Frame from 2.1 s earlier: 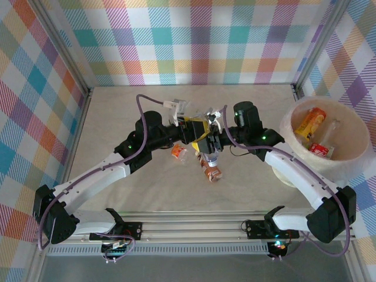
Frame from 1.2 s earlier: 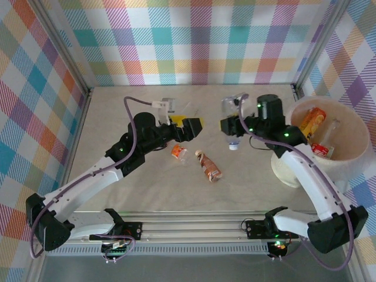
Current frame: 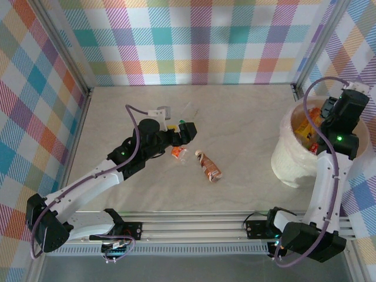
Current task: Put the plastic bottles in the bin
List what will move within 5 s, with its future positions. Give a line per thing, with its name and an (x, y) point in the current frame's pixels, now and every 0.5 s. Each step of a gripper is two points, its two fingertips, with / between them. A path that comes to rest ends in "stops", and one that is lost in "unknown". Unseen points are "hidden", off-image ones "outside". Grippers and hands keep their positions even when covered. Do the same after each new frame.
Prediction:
brown coffee bottle: (209, 167) (209, 167) (209, 167) (209, 167) (209, 167) (209, 167) (209, 167) (209, 167) (210, 166) (217, 150) (225, 135)
robot's left gripper: (174, 125)/(193, 125) (179, 128)/(198, 127) (181, 128)/(199, 127) (178, 129)/(197, 127) (171, 134)/(190, 128) (158, 140)/(177, 130) (154, 143)/(173, 133) (155, 143)/(174, 133) (157, 157)/(178, 150) (164, 158)/(183, 153) (173, 148)/(192, 145)
robot's right gripper: (340, 101)/(353, 105) (351, 120)/(366, 124) (348, 123)/(372, 131) (327, 116)/(353, 127) (278, 99)/(303, 102) (229, 116)/(250, 110) (201, 158)/(219, 152) (200, 165)/(217, 159) (205, 168)/(218, 164) (206, 158)/(217, 156) (210, 141)/(221, 141)

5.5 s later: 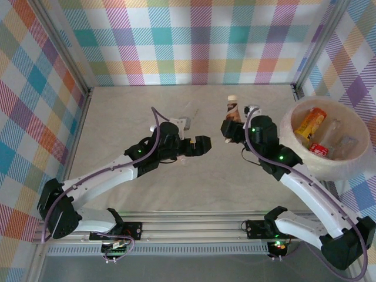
brown coffee bottle: (232, 120) (268, 103) (318, 112) (336, 124) (342, 130) hidden hidden (334, 143) stops
robot's left gripper: (191, 141)/(209, 142) (206, 136)/(221, 139) (202, 133)/(218, 138) (200, 133)/(216, 139) (202, 134)/(219, 139) (201, 134)/(218, 138) (193, 135)/(211, 136) (171, 145)/(191, 139) (162, 153)/(177, 143) (167, 153)/(178, 144) (173, 151)/(179, 146)
robot's right gripper: (226, 120)/(237, 121) (261, 101)/(274, 103) (309, 101)/(321, 108) (334, 115)/(347, 124) (337, 127)/(359, 140) (331, 124)/(355, 138) (311, 113)/(334, 126) (269, 103)/(291, 106) (229, 115)/(247, 111) (221, 120)/(239, 115) (222, 120)/(241, 114)

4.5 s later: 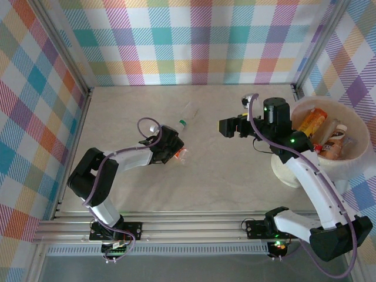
clear bottle with orange cap and label: (178, 152) (176, 153) (175, 155) (179, 137) (185, 126) (184, 126) (188, 125) (200, 121) (212, 117) (238, 107) (279, 104)
robot's left gripper: (167, 153)/(178, 144) (173, 151)/(179, 146) (171, 153)/(178, 148) (176, 138)/(182, 133) (183, 127)/(189, 123) (182, 126)/(188, 122) (180, 125)/(188, 120) (181, 128)/(192, 120) (178, 123)/(191, 118) (198, 126)/(213, 129) (213, 132)/(228, 145)
robot's right gripper: (221, 120)/(239, 115) (222, 120)/(241, 114) (219, 124)/(237, 119) (203, 140)/(217, 135) (180, 146)/(191, 137) (175, 140)/(188, 129) (178, 138)/(187, 131) (182, 136)/(191, 130) (195, 136)/(205, 130) (228, 115)/(240, 111) (268, 112)/(282, 111)

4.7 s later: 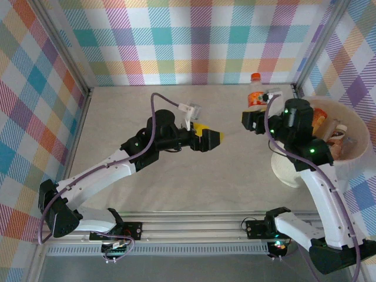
clear bottle with orange cap and label: (256, 100) (295, 107) (305, 112) (301, 124) stops
robot's left gripper: (208, 127)/(222, 135) (211, 131)/(226, 144) (208, 128)/(225, 140) (205, 127)/(223, 138) (197, 125)/(218, 132) (170, 129)/(192, 125) (150, 138)/(168, 128) (150, 134)/(166, 123) (154, 135)/(167, 127) (158, 134)/(167, 128) (165, 122)/(174, 115)
robot's right gripper: (245, 110)/(259, 107) (282, 115)/(297, 116) (296, 117)/(312, 121) (293, 116)/(317, 122) (291, 114)/(315, 122) (260, 106)/(282, 108) (221, 115)/(238, 114) (199, 125)/(216, 122) (199, 129)/(217, 125) (202, 127)/(219, 124) (194, 130)/(209, 128)

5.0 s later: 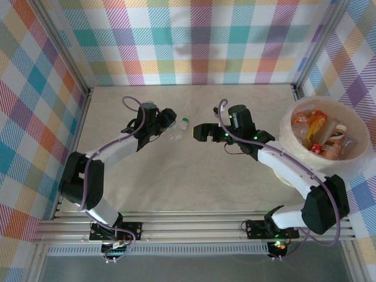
water bottle with blue label: (170, 125) (182, 118) (184, 118) (184, 117) (189, 116) (216, 111) (265, 96) (310, 98) (333, 110) hidden hidden
robot's left gripper: (165, 122)/(173, 115) (179, 115)/(187, 110) (183, 115)/(190, 111) (183, 113)/(190, 109) (183, 115)/(192, 109) (192, 117)/(204, 116) (208, 119)/(221, 123) (210, 125)/(224, 128) (211, 122)/(225, 125) (209, 124)/(224, 126) (200, 125)/(218, 127)
robot's right gripper: (194, 129)/(210, 128) (180, 130)/(191, 127) (175, 132)/(184, 128) (176, 131)/(182, 128) (179, 129)/(187, 128) (206, 123)/(218, 121) (250, 107)/(265, 106) (303, 107)/(321, 112) (317, 126)/(336, 130) (316, 129)/(346, 135) (309, 123)/(339, 132)

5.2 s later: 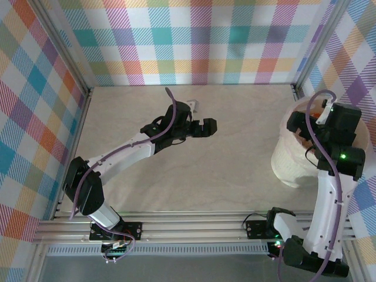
clear bottle with green label: (188, 114) (188, 114) hidden hidden (187, 116) (187, 117) (197, 120) (206, 124) (208, 125) (214, 126) (230, 125)
robot's left gripper: (194, 124)/(214, 125) (176, 125)/(196, 125) (176, 124)/(195, 127) (177, 123)/(190, 126) (182, 123)/(188, 125) (181, 127)/(188, 128) (193, 130)/(200, 131) (205, 131)/(212, 134) (208, 134)/(215, 138) (206, 135)/(219, 142) (197, 133)/(214, 142)
robot's right gripper: (300, 118)/(328, 127) (251, 110)/(272, 112) (226, 119)/(244, 120) (227, 118)/(246, 119) (226, 118)/(245, 120) (224, 118)/(242, 121) (218, 114)/(233, 119) (206, 112)/(219, 117) (205, 111)/(215, 114) (210, 112)/(218, 114) (231, 102)/(243, 102)

